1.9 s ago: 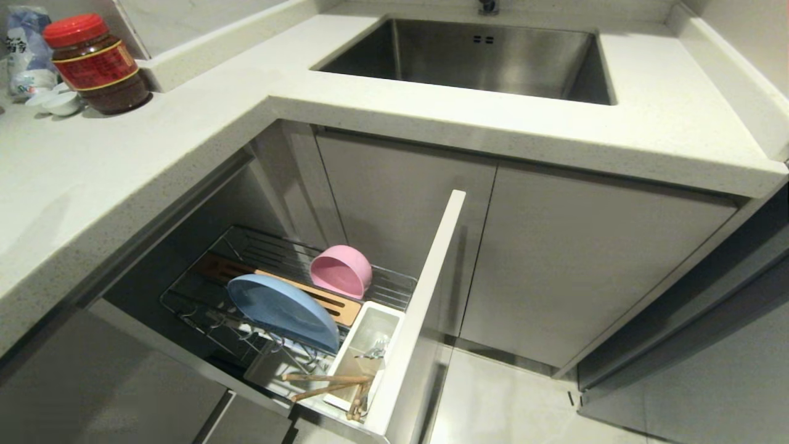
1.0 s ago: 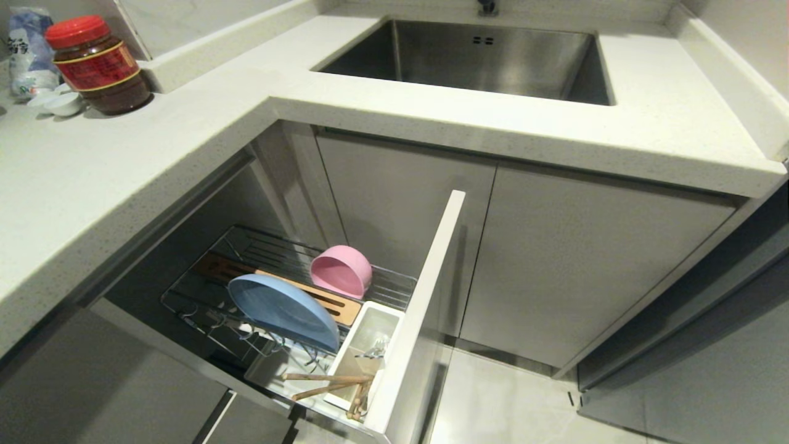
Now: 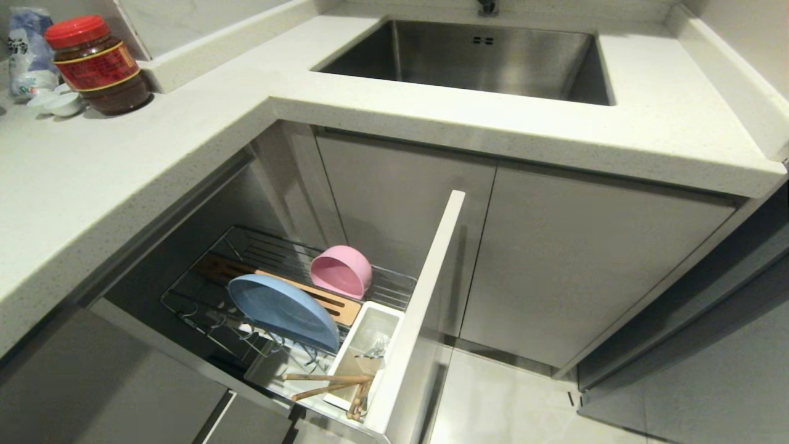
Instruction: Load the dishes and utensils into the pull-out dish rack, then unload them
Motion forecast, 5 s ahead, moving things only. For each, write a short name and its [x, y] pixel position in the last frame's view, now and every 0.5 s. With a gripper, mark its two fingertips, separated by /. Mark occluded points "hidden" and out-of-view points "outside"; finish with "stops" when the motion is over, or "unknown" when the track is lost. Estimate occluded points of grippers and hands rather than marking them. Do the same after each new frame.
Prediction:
robot's left gripper: outside outside outside outside outside outside [155, 138]/[156, 137] [206, 263]/[237, 238] [236, 303]/[289, 262] [259, 314]/[313, 273] [273, 312]/[305, 288]

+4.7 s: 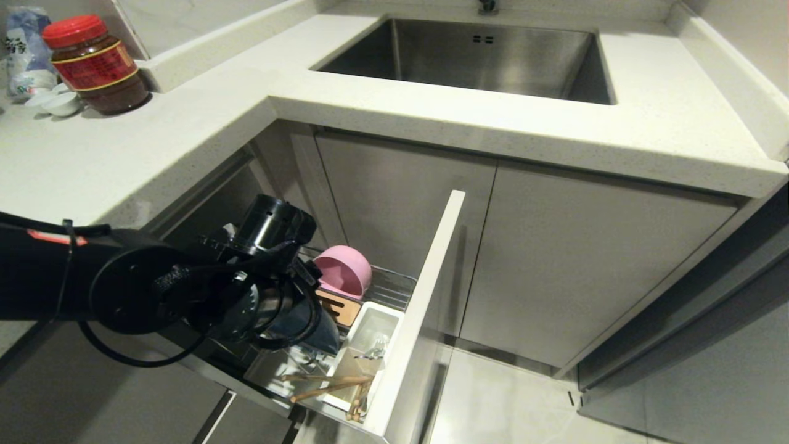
blue plate: [284, 313] [279, 299] [275, 284] [268, 263] [216, 162] [52, 99] hidden hidden hidden hidden hidden
robot's left gripper: [262, 317]/[315, 279] [285, 302]/[294, 295] [284, 289]/[293, 282] [287, 255]/[296, 248] [218, 145]/[228, 135] outside outside outside outside outside outside

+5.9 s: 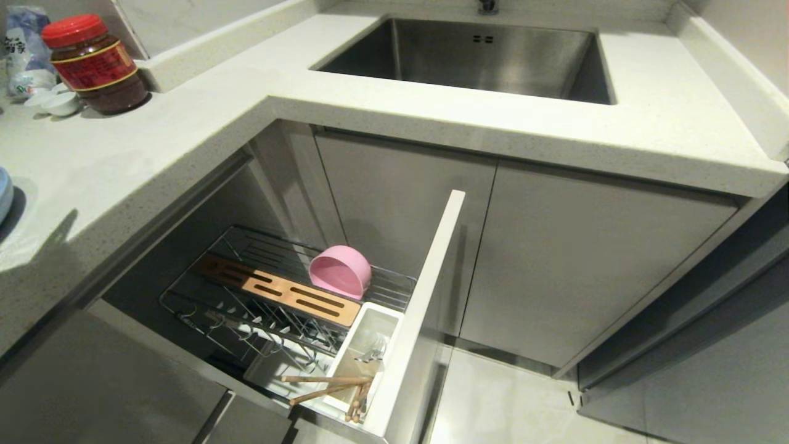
pink bowl: [340, 273] [340, 273] [340, 273] [340, 273] [340, 273] [340, 273] [338, 272] [333, 269] [325, 248] [303, 195] hidden
robot's left gripper: outside outside [236, 164]/[237, 163] [319, 240]/[320, 239] [328, 273]/[352, 256] [331, 268]/[366, 242] [345, 267]/[368, 250] [356, 260]/[357, 259] [355, 237]/[356, 236] [312, 144]/[313, 143] outside

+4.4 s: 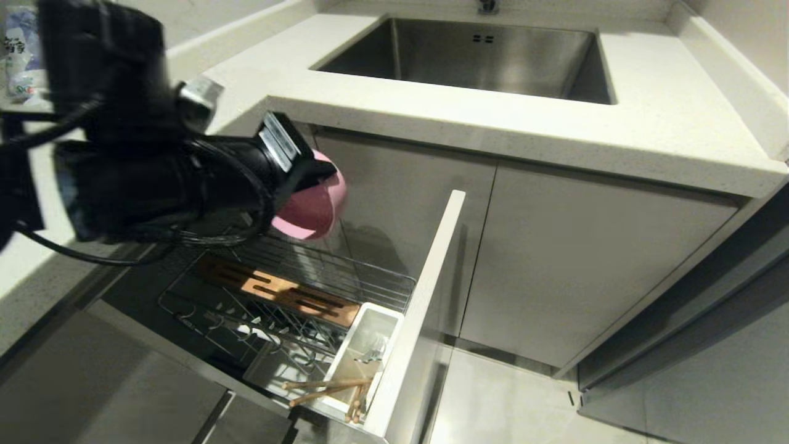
robot's left gripper: [333, 175]/[334, 173] outside outside outside outside outside outside outside outside [219, 290]/[220, 290] [233, 394]/[253, 395]

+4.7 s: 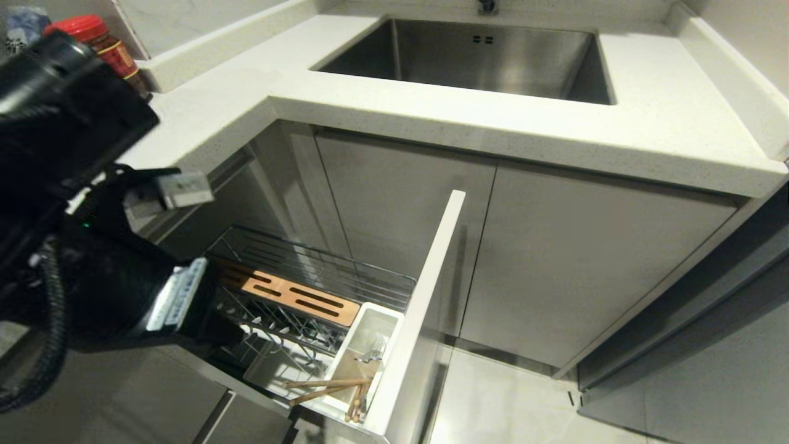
wooden chopstick: [327, 384] [327, 384] [327, 384] [327, 383] [327, 382] [317, 379] [260, 365] [154, 290] [52, 78] hidden hidden
robot's left gripper: [235, 340]/[236, 340] [238, 403]/[274, 404] [266, 405]/[324, 395] [282, 408]/[332, 395] [326, 389]/[328, 388] [307, 396]/[310, 395] [255, 390]/[258, 390] [78, 374]/[79, 375] outside outside outside

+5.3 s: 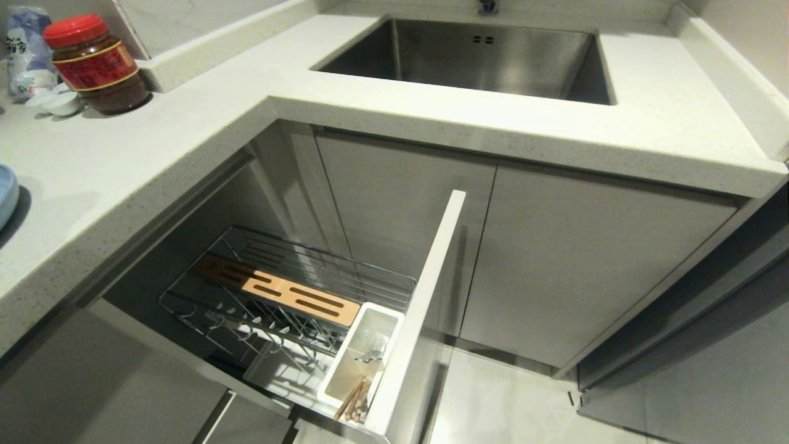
robot's left gripper: outside outside outside outside outside outside outside outside outside [20, 126]/[22, 124] [214, 319]/[215, 319]

